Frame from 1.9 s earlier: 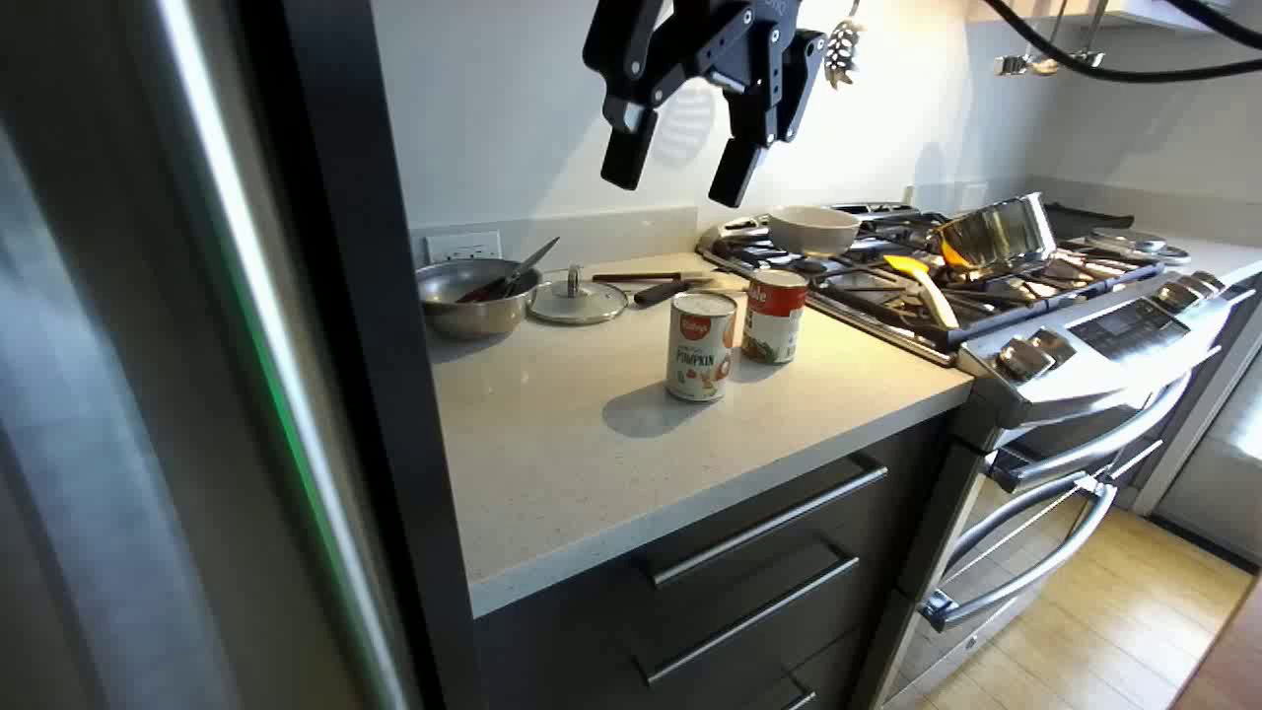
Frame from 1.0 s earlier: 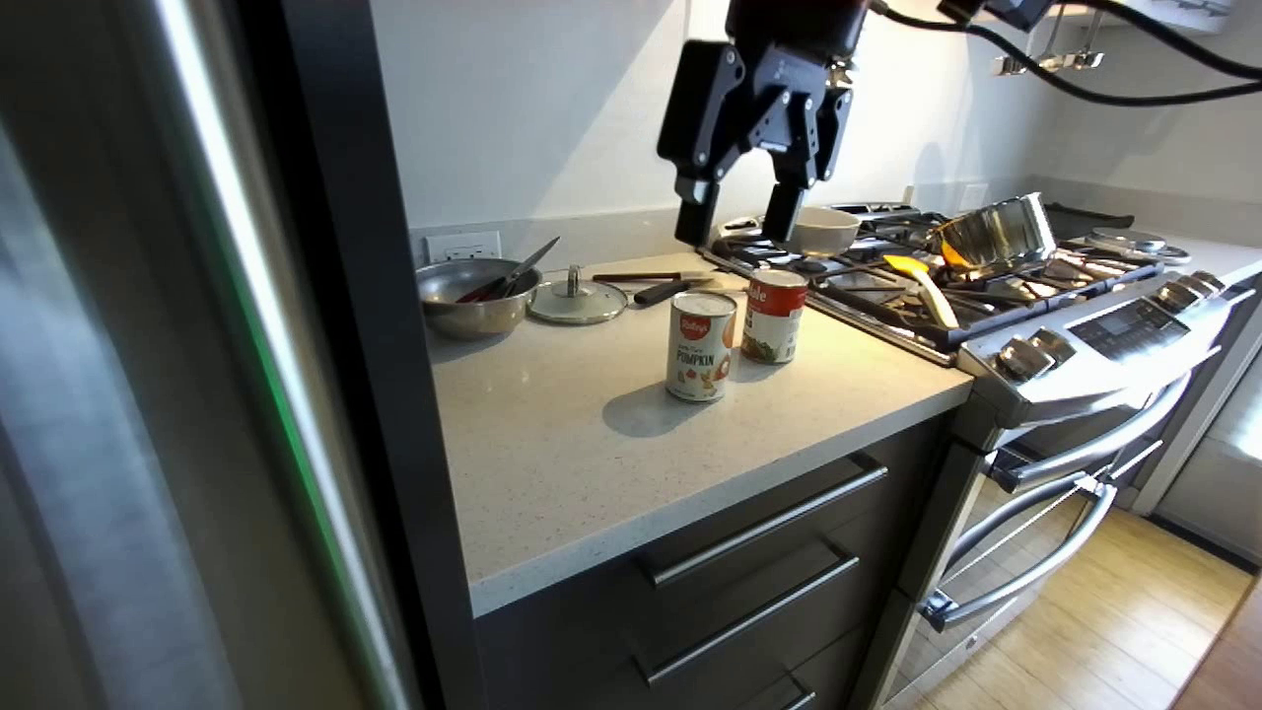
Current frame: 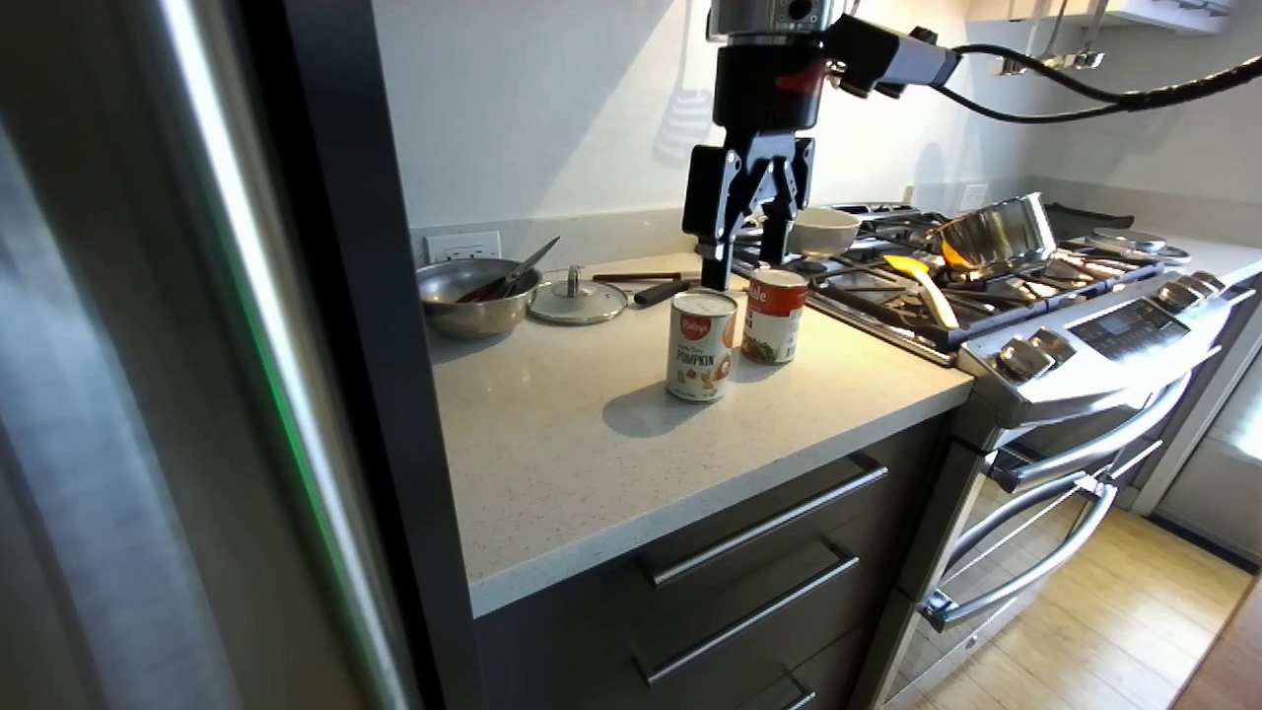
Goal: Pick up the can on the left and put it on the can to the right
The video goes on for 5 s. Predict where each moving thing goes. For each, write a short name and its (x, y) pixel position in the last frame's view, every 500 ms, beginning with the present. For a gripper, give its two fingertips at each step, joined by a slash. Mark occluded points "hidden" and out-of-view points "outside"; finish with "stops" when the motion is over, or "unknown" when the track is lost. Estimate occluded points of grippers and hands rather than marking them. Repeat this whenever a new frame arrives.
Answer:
white pumpkin can: (700, 347) (700, 347) (700, 347) (700, 347) (700, 347) (700, 347) (698, 347) (696, 345) (702, 341) (720, 308) (739, 274)
gripper: (767, 262)/(716, 286) (765, 266)/(723, 287) (756, 283)/(721, 305) (749, 294)/(718, 317) (727, 295)/(695, 317) (720, 299)/(689, 321) (712, 306)/(685, 325) (711, 306)/(684, 324) (715, 301)/(689, 320) (730, 272)/(703, 289) (756, 234)/(729, 249)

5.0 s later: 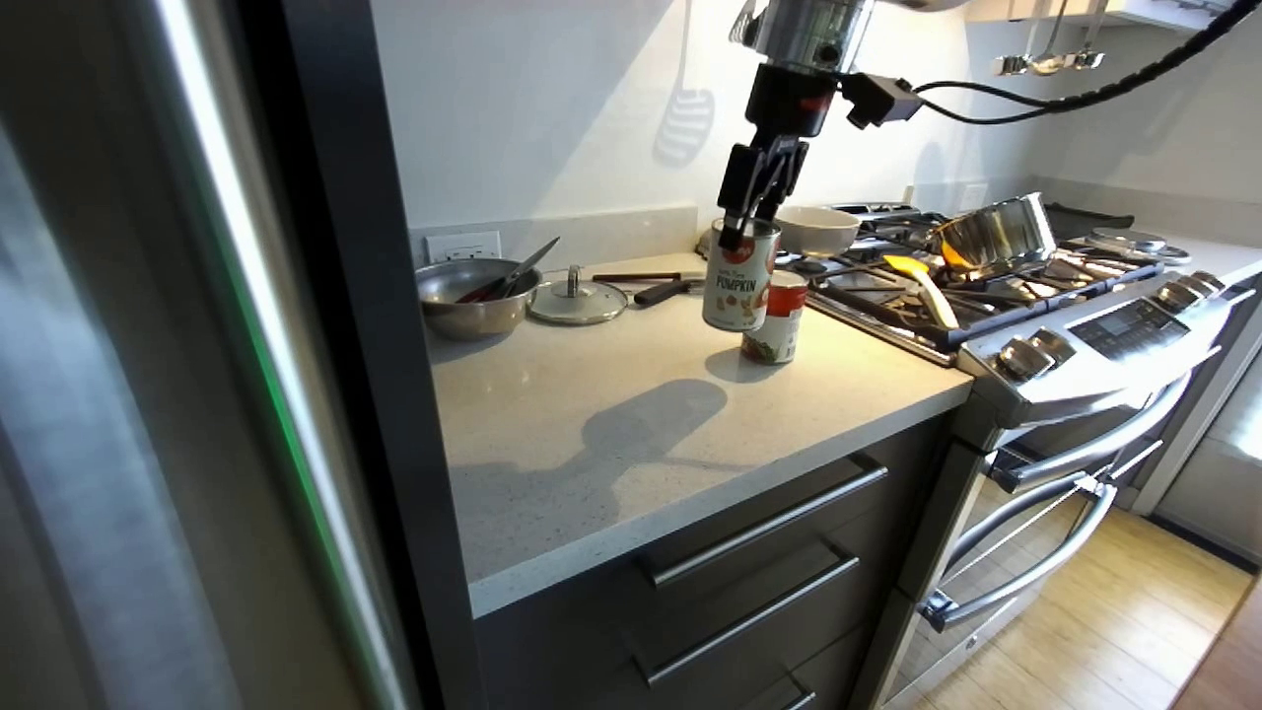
white pumpkin can: (739, 274) (776, 223) (785, 223) (789, 224) (793, 224) (796, 225) (790, 231) stops
gripper: (756, 234)/(729, 249) (798, 180)/(770, 191) (806, 182)/(777, 193) (819, 181)/(788, 191) (824, 187)/(792, 195) (816, 189)/(784, 197) (812, 195)/(779, 202) stops

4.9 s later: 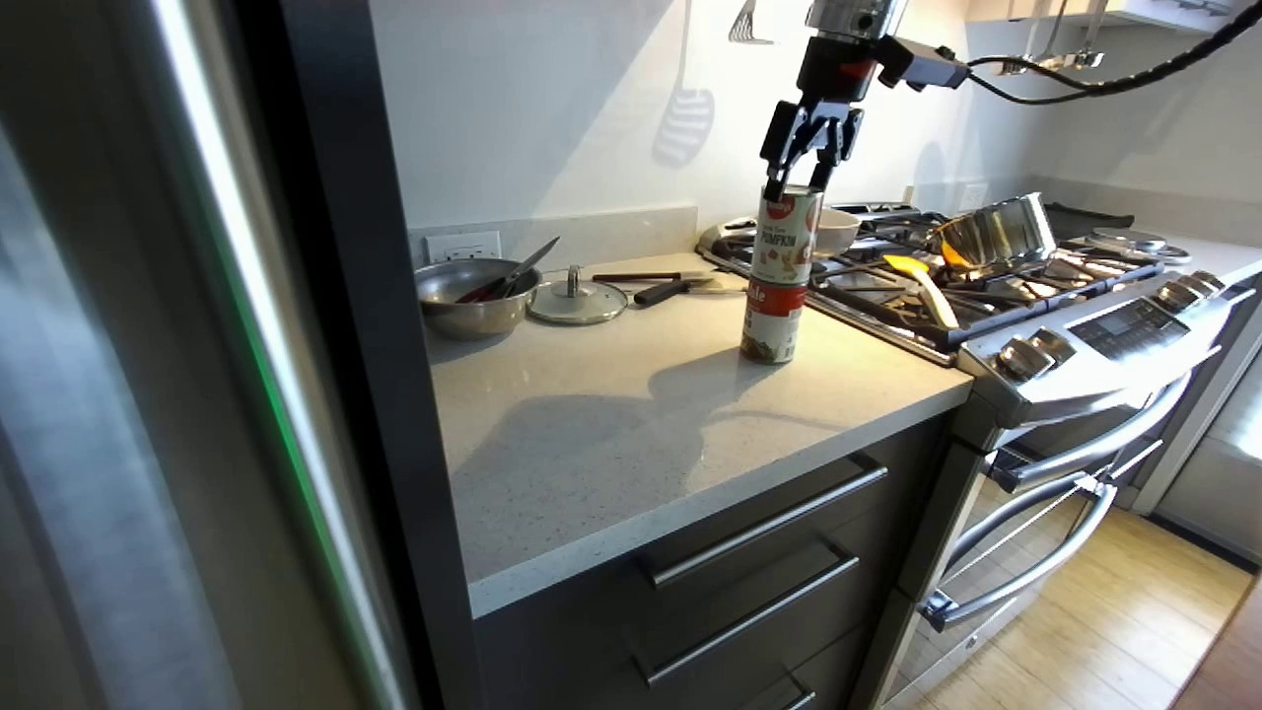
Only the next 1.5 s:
gripper: (813, 196)/(774, 202) (811, 185)/(771, 191) (825, 126)/(783, 132) (868, 57)/(822, 60)

